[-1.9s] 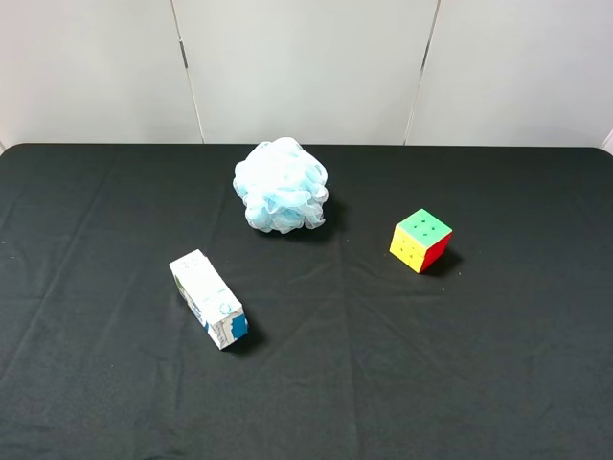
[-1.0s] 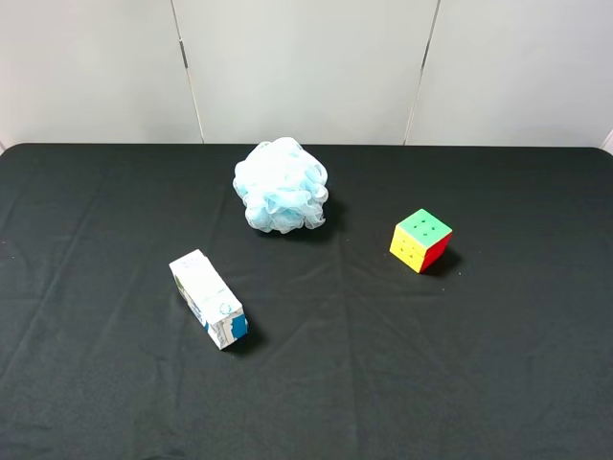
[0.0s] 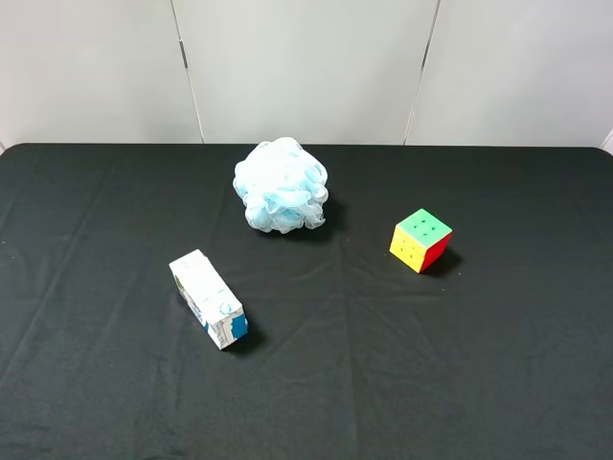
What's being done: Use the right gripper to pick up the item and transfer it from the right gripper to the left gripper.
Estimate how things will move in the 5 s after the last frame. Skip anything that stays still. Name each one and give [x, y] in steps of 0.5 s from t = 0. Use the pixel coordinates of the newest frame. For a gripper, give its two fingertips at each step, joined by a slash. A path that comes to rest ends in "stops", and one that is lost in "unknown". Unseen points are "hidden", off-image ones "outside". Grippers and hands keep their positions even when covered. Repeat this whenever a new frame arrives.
multicolored Rubik's cube: [420, 241] [420, 241] [420, 241] [420, 241] [420, 241] [420, 241] [420, 241] [420, 241] [429, 221] [438, 200] [429, 180]
right gripper: outside outside [469, 215]/[492, 195] [447, 230]/[473, 207] [424, 246]/[453, 220] [409, 257]/[441, 229] [401, 264]/[438, 232] [401, 265]/[435, 233] [409, 241]/[442, 212] [418, 215]/[450, 189] [406, 194]/[439, 170]

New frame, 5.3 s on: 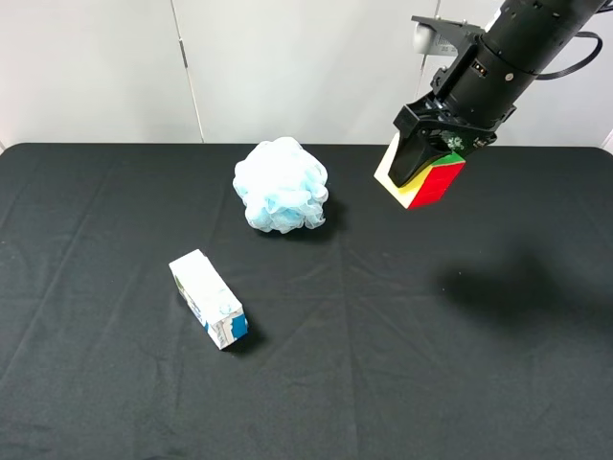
multicolored Rubik's cube: [420, 169] [390, 168] [362, 173] [335, 178] [307, 183] [290, 175] [285, 159] [285, 154] [285, 149] stops
left gripper: outside outside outside outside outside [38, 251]/[0, 182] [144, 221]/[83, 148] [202, 217]/[140, 139] [260, 212]/[196, 131] [302, 202]/[235, 121] [322, 187]/[250, 110]
right gripper: [395, 183]/[428, 161] [368, 182]/[398, 160] [344, 190]/[370, 164] [320, 197]/[342, 168] [296, 204]/[313, 172] [279, 192]/[298, 165] [265, 173]/[296, 153] [263, 167]/[298, 150] [262, 160]/[300, 146] stops

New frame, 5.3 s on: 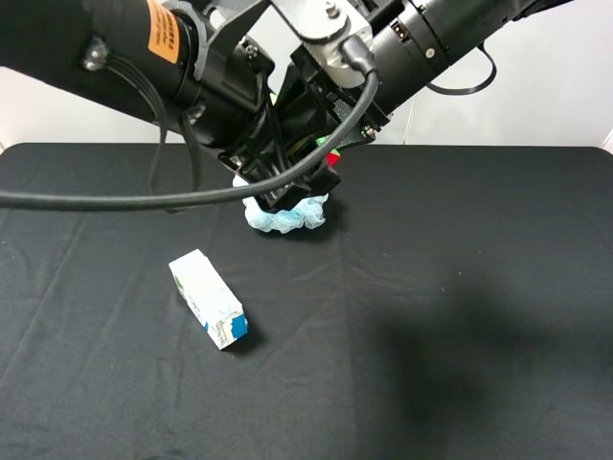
multicolored Rubik's cube: [285, 147] [285, 150] [284, 151] [282, 155] [275, 169] [270, 173] [270, 175] [264, 199] [267, 231] [278, 273] [266, 236]
left gripper: [333, 178]/[259, 103] [318, 191]/[253, 113] [301, 179]/[258, 123] [297, 183]/[255, 126] [284, 196]/[245, 138] [279, 199]/[241, 141] [278, 201]/[241, 143] [274, 227]/[237, 167] [274, 263]/[240, 198] [280, 310]/[250, 235] [268, 267]/[237, 202]
right gripper: [262, 156]/[301, 144] [263, 160]/[302, 146] [262, 160]/[301, 146] [260, 162]/[304, 150] [259, 165]/[320, 167] [299, 157]/[348, 160] [362, 120]/[405, 115] [439, 164]/[482, 149] [506, 241]/[539, 232] [561, 355]/[574, 369] outside

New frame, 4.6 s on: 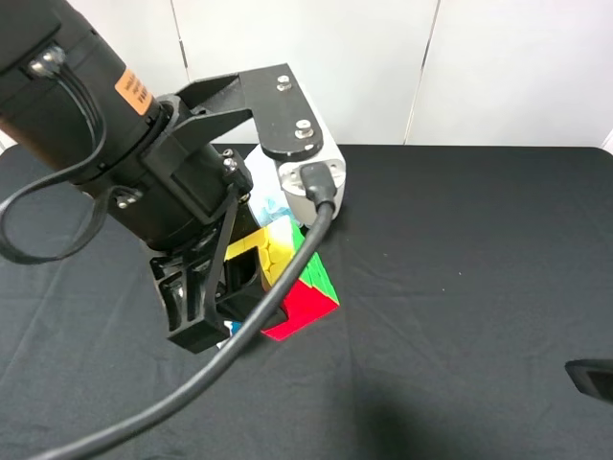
multicolored Rubik's cube: [280, 278] [264, 230] [237, 178] [174, 129] [104, 124] [95, 196] [119, 206] [126, 218] stops
left gripper: [281, 315]/[251, 240] [267, 261]/[235, 196] [241, 206]/[208, 148] [178, 151]/[147, 104] [116, 137]/[84, 101] [113, 203]/[85, 170] [135, 210]/[90, 197] [144, 214]/[88, 211] [124, 169]/[55, 174] outside outside

